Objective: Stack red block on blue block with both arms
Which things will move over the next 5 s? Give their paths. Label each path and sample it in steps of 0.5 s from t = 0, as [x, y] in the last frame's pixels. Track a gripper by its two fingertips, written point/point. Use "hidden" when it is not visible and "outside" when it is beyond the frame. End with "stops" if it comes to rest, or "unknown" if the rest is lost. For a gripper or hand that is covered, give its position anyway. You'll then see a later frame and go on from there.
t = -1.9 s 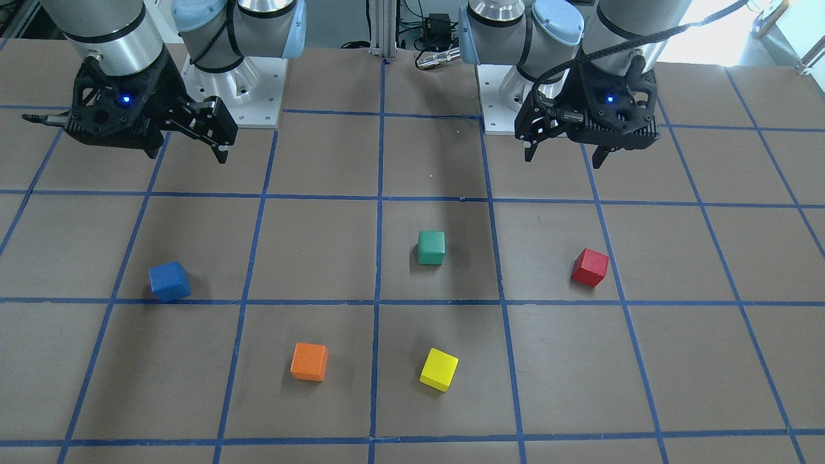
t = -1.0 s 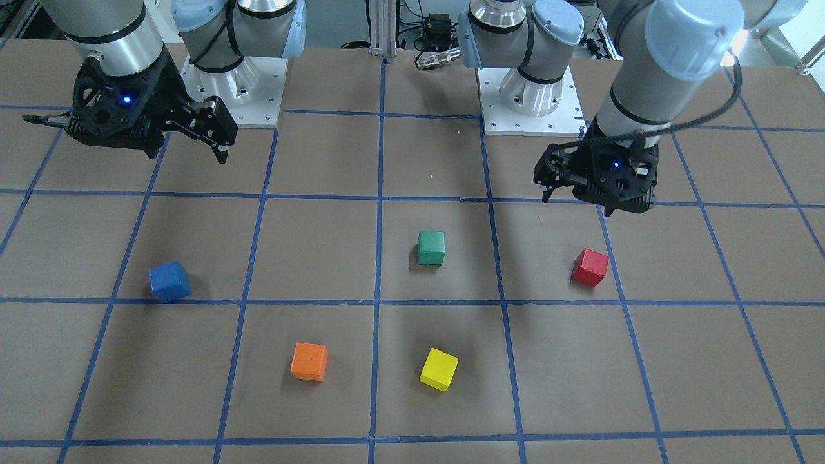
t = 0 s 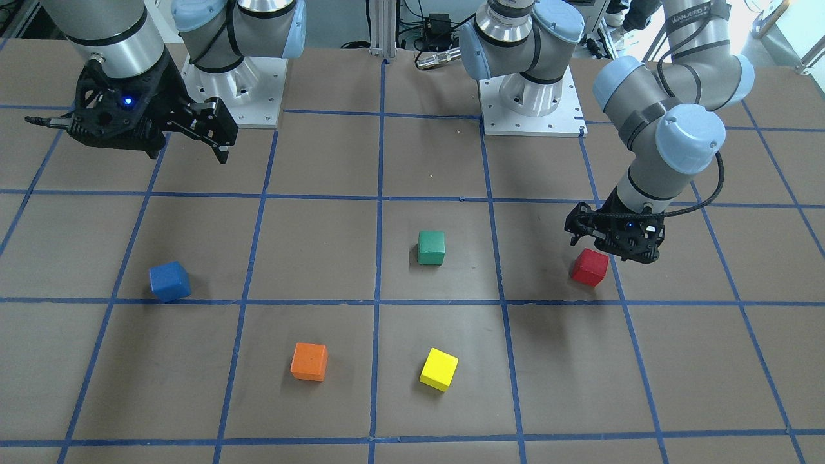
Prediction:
red block: [589, 268] [589, 268] [589, 268] [589, 268] [561, 265] [493, 258] [448, 253] hidden hidden hidden [380, 303]
robot's left gripper: [621, 256]/[575, 243] [618, 266]/[574, 253] [610, 271]/[567, 259] [604, 278]/[574, 270] [585, 275]/[558, 270] [507, 264]/[479, 262] [456, 254]/[428, 253] [434, 268]/[406, 268] [411, 284]/[383, 284] [403, 292]/[373, 292] [452, 290]/[401, 289]

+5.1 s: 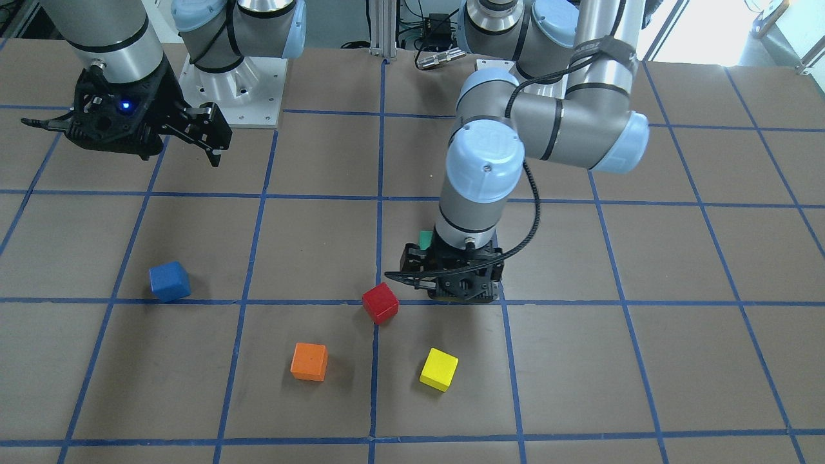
red block: [380, 303] [380, 303] [380, 303] [380, 303] [380, 303] [380, 303] [380, 303] [380, 303] [380, 303] [321, 288] [238, 268]
robot's left gripper: [469, 288]/[417, 286] [566, 251]/[509, 242] [623, 197]/[560, 189] [630, 188]/[566, 181] [628, 182]/[564, 175] [628, 175]/[563, 168] [623, 174]/[559, 166] [620, 173]/[556, 168] [604, 170]/[540, 165] stops
robot's right gripper: [215, 162]/[151, 155] [217, 170]/[153, 164] [226, 202]/[164, 197] [268, 242]/[207, 244] [334, 258]/[280, 276] [370, 273]/[323, 294] [388, 287]/[345, 309] [400, 285]/[359, 308] [394, 289]/[365, 305] [382, 281]/[357, 294] [273, 259]/[240, 266]

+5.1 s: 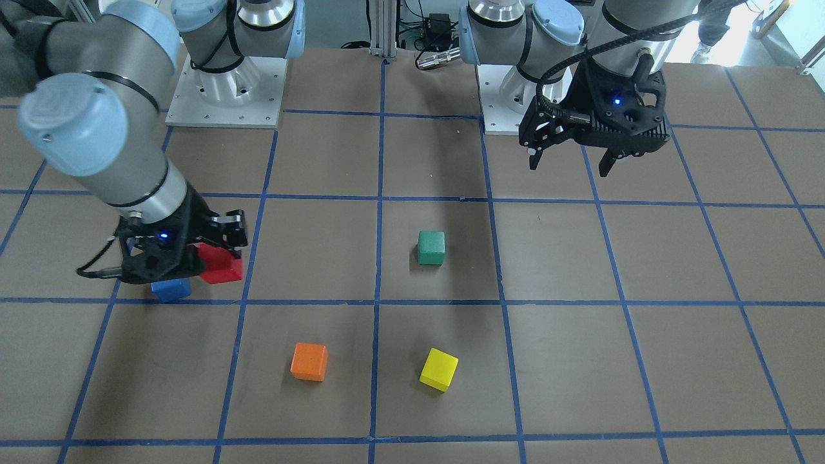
red block: [219, 263] [195, 265] [170, 267] [145, 269] [153, 268] stops
robot's right gripper: [240, 254]/[206, 259] [166, 232]/[130, 237] [150, 246]/[117, 255] [158, 259]/[126, 268] [171, 253]/[141, 262] [171, 257]/[141, 265] [170, 258]/[139, 266] [175, 256]/[129, 267] [155, 245]/[97, 256] [140, 205]/[73, 209] [201, 191]/[133, 191]

